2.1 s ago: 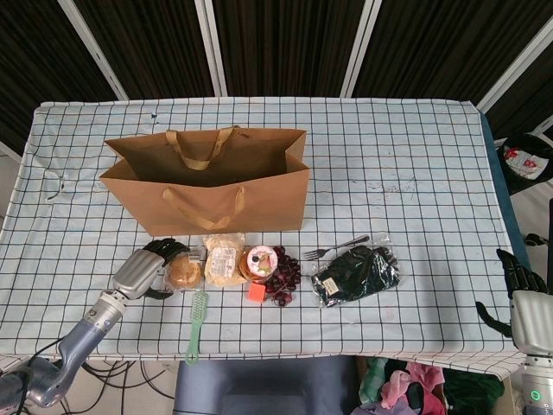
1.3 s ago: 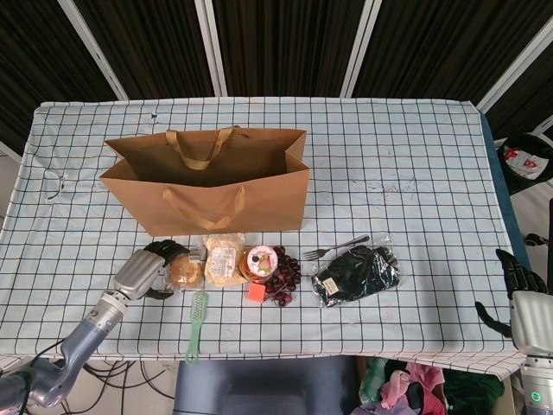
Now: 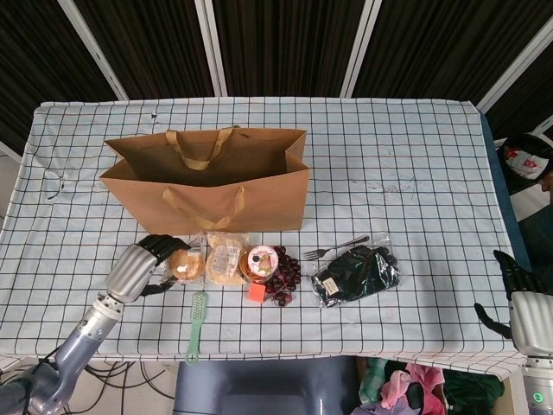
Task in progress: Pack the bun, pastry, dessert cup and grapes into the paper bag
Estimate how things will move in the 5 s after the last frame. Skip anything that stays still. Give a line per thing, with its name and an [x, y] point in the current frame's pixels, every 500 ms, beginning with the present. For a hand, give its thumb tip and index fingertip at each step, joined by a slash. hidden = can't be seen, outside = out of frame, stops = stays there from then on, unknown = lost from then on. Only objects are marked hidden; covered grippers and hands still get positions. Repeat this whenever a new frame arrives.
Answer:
wrapped round bun: [186, 262] [195, 253] [209, 176] [205, 153] hidden hidden hidden hidden hidden hidden hidden
left robot hand: [174, 282]/[191, 247] [179, 274]/[200, 236] [194, 201]/[212, 158] [190, 185]/[199, 120] [171, 188]/[161, 117] [128, 262]/[123, 202] [136, 309]/[150, 261] [179, 299]/[201, 254] [213, 283]/[237, 240] [222, 280]/[247, 239] [222, 276]/[244, 242]
human hand: [542, 189]/[540, 182] outside [532, 201]/[526, 198] outside [541, 171]/[544, 163] [526, 168]/[521, 160] [521, 168]/[516, 159] stops

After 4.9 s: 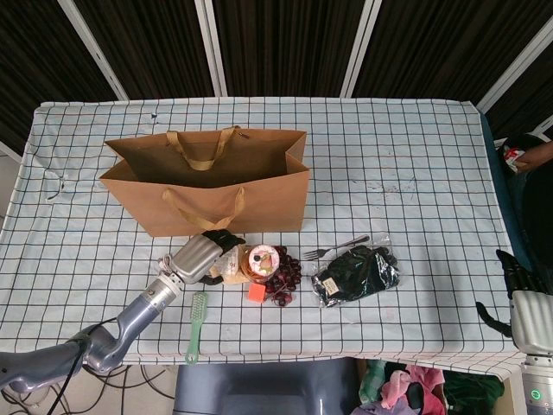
pastry packet with white label: [227, 259] [226, 258] [213, 260] [207, 288] [213, 221] [213, 185] hidden hidden hidden hidden hidden
left robot hand: [223, 278]/[245, 242] [220, 271]/[239, 243] [207, 275]/[226, 243] [198, 304]/[225, 271] [199, 246]/[222, 204] [206, 190]/[216, 132] [187, 183]/[189, 113] [105, 224]/[99, 162] [56, 292]/[47, 231] [49, 293]/[35, 232] [45, 291]/[29, 229]
right robot hand: [477, 303]/[497, 252] [477, 303]/[496, 252] [477, 303]/[498, 252] [476, 303]/[496, 252] [474, 304]/[493, 252] [473, 305]/[491, 252] [474, 304]/[493, 253] [467, 304]/[483, 251] [422, 298]/[421, 241] [347, 300]/[326, 244] [304, 295]/[280, 240]
human hand: [519, 170]/[514, 163] [520, 170]/[515, 163] [520, 170]/[515, 163] [520, 171]/[516, 163] [519, 168]/[514, 159] [521, 166]/[517, 156] [518, 169]/[514, 160] [512, 168]/[507, 160] [507, 171]/[502, 163] [515, 169]/[510, 160] [523, 171]/[518, 164]

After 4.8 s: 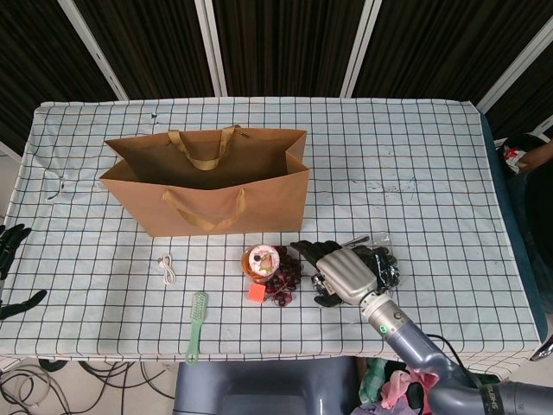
small pink cake with fruit topping: [264, 260] [264, 260] [264, 260] [264, 260] [262, 263] [307, 246] [350, 218] [365, 158] [299, 153] [259, 163] [254, 176]
left robot hand: [46, 291]/[30, 230] [44, 290]/[27, 228] [41, 287]/[23, 226] [41, 287]/[22, 225] [41, 285]/[21, 224] [42, 286]/[22, 224] [42, 287]/[21, 224] [38, 285]/[16, 223] [39, 285]/[16, 223] [39, 285]/[16, 223] [36, 283]/[12, 222]
right robot hand: [314, 299]/[291, 245] [289, 288]/[263, 233] [270, 284]/[246, 235] [266, 281]/[245, 237] [264, 279]/[245, 243] [313, 263]/[292, 224] [357, 238]/[338, 194] [359, 180]/[358, 131] [296, 175]/[289, 128] [258, 180]/[247, 128] [264, 183]/[252, 115]

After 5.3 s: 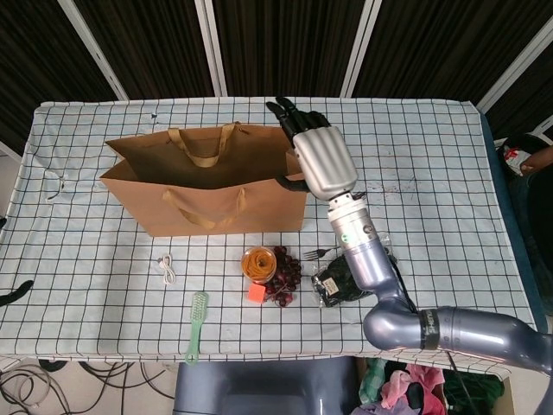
clear cup of orange dessert: [258, 265] [258, 265] [258, 265] [258, 265] [258, 265] [258, 265] [257, 265] [254, 264] [259, 253] [310, 241] [382, 202]
right robot hand: [276, 178]/[267, 104] [376, 212]/[376, 146] [374, 270]/[369, 215] [310, 288]/[297, 240] [281, 294]/[259, 243] [266, 289]/[245, 242] [261, 286]/[240, 241] [254, 283]/[239, 246] [257, 272]/[245, 235] [308, 260]/[298, 220] [378, 224]/[379, 176]
human hand: [524, 173]/[521, 166] [523, 173]/[520, 166] [522, 173]/[518, 166] [520, 174]/[517, 167] [519, 174]/[515, 167] [519, 173]/[515, 166] [526, 167]/[523, 159] [544, 163]/[544, 157] outside outside outside

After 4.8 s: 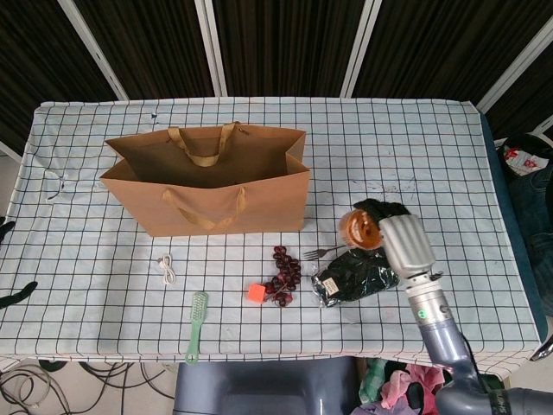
clear cup of orange dessert: [362, 229] [411, 162] [325, 142] [242, 156] hidden hidden hidden hidden hidden hidden hidden
left robot hand: [37, 284]/[16, 223] [35, 284]/[13, 223] [32, 283]/[7, 223] [30, 283]/[4, 222] stops
right robot hand: [364, 250]/[354, 206] [400, 186]/[416, 131] [317, 169]/[324, 111] [237, 178]/[232, 126] [244, 188]/[235, 120] [304, 174]/[310, 100] [388, 220]/[387, 156] [352, 258]/[340, 210] [312, 288]/[283, 242] [283, 294]/[251, 263] [283, 290]/[257, 257]

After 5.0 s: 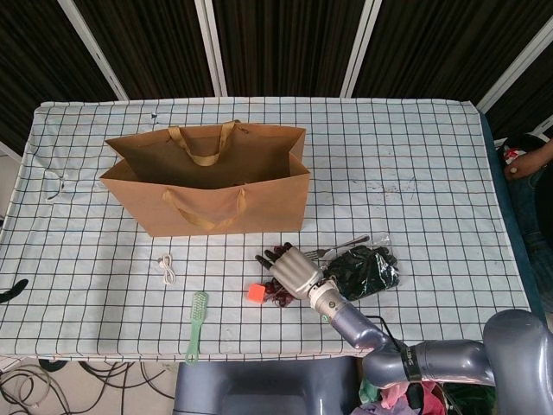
bunch of red grapes: [283, 277] [283, 278] [282, 281] [281, 280] [285, 274] [303, 259] [375, 202] [358, 155] [267, 146] [225, 190] hidden
orange block: [257, 292] [255, 292] [249, 291] [241, 284] stops
right robot hand: [283, 290]/[257, 257] [289, 289]/[267, 256] [289, 288]/[276, 261] [288, 285]/[277, 265] [288, 280]/[279, 259] [308, 268]/[301, 243] [385, 221]/[382, 190] [366, 173]/[363, 139] [276, 162]/[267, 128] [246, 185]/[224, 133] [273, 174]/[264, 108]

